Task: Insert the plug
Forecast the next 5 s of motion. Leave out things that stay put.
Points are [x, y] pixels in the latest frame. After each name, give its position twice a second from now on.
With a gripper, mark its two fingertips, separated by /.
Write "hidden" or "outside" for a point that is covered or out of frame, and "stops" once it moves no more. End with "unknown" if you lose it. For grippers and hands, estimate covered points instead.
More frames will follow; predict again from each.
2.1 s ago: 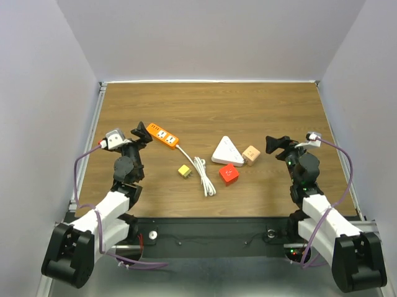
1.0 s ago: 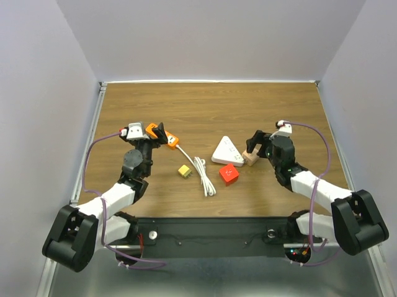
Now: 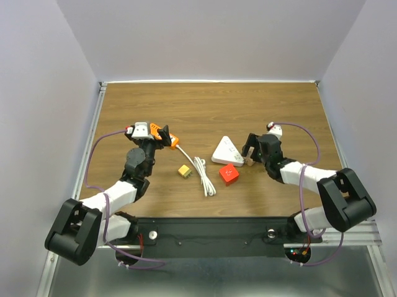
beige cube adapter: [250, 157] [243, 156] [246, 161] [246, 161] [246, 161] [246, 161] [240, 153] [227, 137] [224, 139] stops
robot's left gripper: [146, 125]/[167, 125] [149, 125]/[170, 126] [156, 125]/[176, 128] [159, 123]/[179, 128] [160, 123]/[180, 129] [160, 123]/[180, 129] [172, 126]/[190, 136] [193, 137]/[209, 153] [201, 141]/[217, 157] [211, 137]/[226, 154] [218, 140]/[227, 152]
robot's right gripper: [244, 147]/[260, 151] [249, 143]/[249, 143] [240, 143]/[252, 144] [237, 149]/[253, 148] [236, 153]/[252, 151] [235, 160]/[252, 159] [235, 151]/[248, 148] [217, 139]/[228, 135] [216, 143]/[225, 138] stops

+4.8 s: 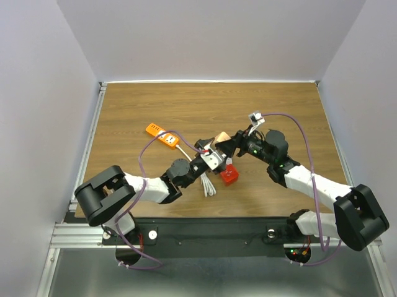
beige cube adapter: [223, 141] [225, 142] [217, 158] [211, 160] [210, 163] [212, 162] [213, 161] [211, 157] [208, 152] [204, 144] [197, 131]
robot's left gripper: [215, 138]/[228, 154] [218, 140]/[228, 153] [211, 154]/[218, 168] [206, 153]/[214, 168] [204, 155]/[212, 171] [207, 155]/[215, 171] [209, 154]/[217, 170] [209, 151]/[217, 167] [200, 147]/[214, 169] [186, 148]/[203, 167] [153, 131]/[175, 137]
robot's right gripper: [215, 144]/[223, 140] [216, 146]/[225, 142] [220, 141]/[232, 136] [216, 151]/[223, 143] [219, 161]/[217, 149] [217, 167]/[213, 156] [217, 166]/[214, 158] [217, 163]/[215, 154] [213, 157]/[212, 148] [207, 147]/[209, 138] [197, 132]/[202, 123]

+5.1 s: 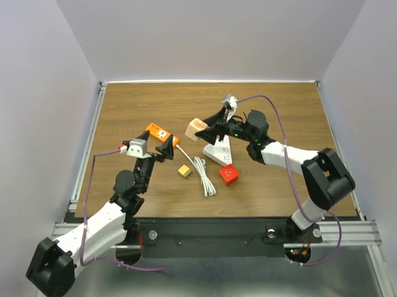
beige cube adapter: [196, 129] [178, 129] [172, 133] stops
robot's left gripper: [149, 130]/[171, 134] [136, 120]/[155, 116] [144, 117]/[160, 113] [145, 115]/[161, 112] [144, 113]/[159, 110] [143, 113]/[159, 110] [143, 113]/[159, 110] [143, 113]/[159, 110] [145, 118]/[160, 114] [152, 125]/[166, 121] [153, 131]/[167, 126]
robot's right gripper: [195, 131]/[200, 122] [176, 133]/[180, 122] [169, 142]/[172, 130] [166, 140]/[169, 127] [165, 139]/[169, 127] [168, 139]/[174, 128] stops

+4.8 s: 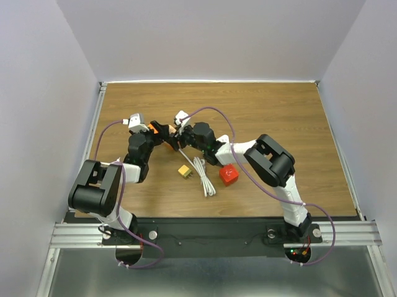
orange power strip: [163, 135] [164, 135] [164, 133] [165, 131] [165, 128] [165, 127] [166, 130] stops
bundled white cord: [204, 176] [204, 176] [203, 176] [201, 175] [198, 173] [197, 173] [198, 175] stops
robot's left gripper: [154, 129]/[168, 125] [154, 132]/[165, 127] [152, 135]/[162, 129] [152, 139]/[163, 134] [151, 144]/[162, 139] [148, 140]/[161, 134] [144, 141]/[159, 135] [146, 141]/[161, 136] [174, 141]/[189, 145] [225, 158]/[235, 172] [233, 160]/[243, 176]
robot's right gripper: [166, 139]/[174, 129] [167, 139]/[175, 131] [166, 139]/[175, 131] [165, 138]/[175, 130] [164, 136]/[174, 128] [163, 134]/[173, 127] [163, 138]/[174, 131] [172, 148]/[187, 135] [216, 165]/[234, 157] [237, 156]/[257, 154] [244, 150]/[263, 150]

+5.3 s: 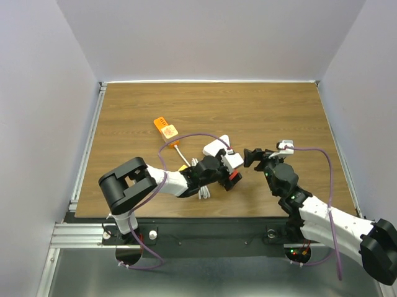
red cube adapter: [231, 175] [230, 175] [213, 145] [203, 155] [210, 167] [220, 170] [226, 173] stops
robot's left gripper: [230, 163]/[240, 179] [229, 170]/[237, 182] [212, 138]/[222, 150] [203, 144]/[210, 161] [214, 160]/[216, 177] [223, 161]/[224, 178] [231, 165]/[231, 181] [234, 168]/[234, 184] stops
robot's right gripper: [246, 148]/[265, 149] [246, 150]/[265, 150] [237, 140]/[254, 136] [225, 158]/[231, 138] [225, 177]/[224, 156] [224, 179]/[222, 160] [226, 186]/[224, 164] [226, 185]/[226, 166] [225, 185]/[225, 166] [225, 187]/[225, 164] [226, 185]/[225, 169]

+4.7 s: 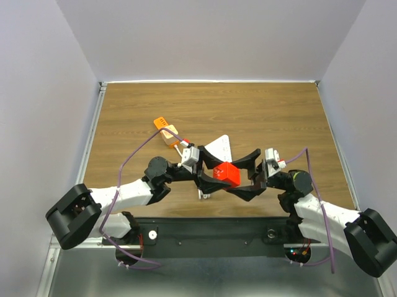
red cube adapter: [226, 175] [226, 175] [229, 165] [226, 134] [236, 128] hidden hidden [237, 148] [231, 153] [222, 148] [217, 141]
white triangular power strip: [220, 151] [220, 151] [220, 151] [220, 151] [220, 151] [220, 151] [220, 151] [219, 150] [215, 148] [211, 148] [210, 148]
robot's left gripper: [231, 167]/[231, 184] [233, 166]/[233, 182] [216, 156]/[221, 177] [194, 136]/[207, 155] [193, 143]/[206, 152] [205, 153]/[217, 160] [210, 153]/[222, 160] [209, 155]/[221, 161] [202, 151]/[215, 155] [192, 146]/[206, 154] [197, 152]/[209, 167]
robot's right gripper: [226, 187]/[226, 164] [226, 183]/[226, 168] [225, 175]/[228, 160] [222, 142]/[231, 130] [232, 130]/[244, 125] [237, 141]/[251, 139] [237, 148]/[250, 145] [234, 149]/[247, 147] [226, 158]/[238, 155] [223, 159]/[234, 153] [212, 146]/[222, 138]

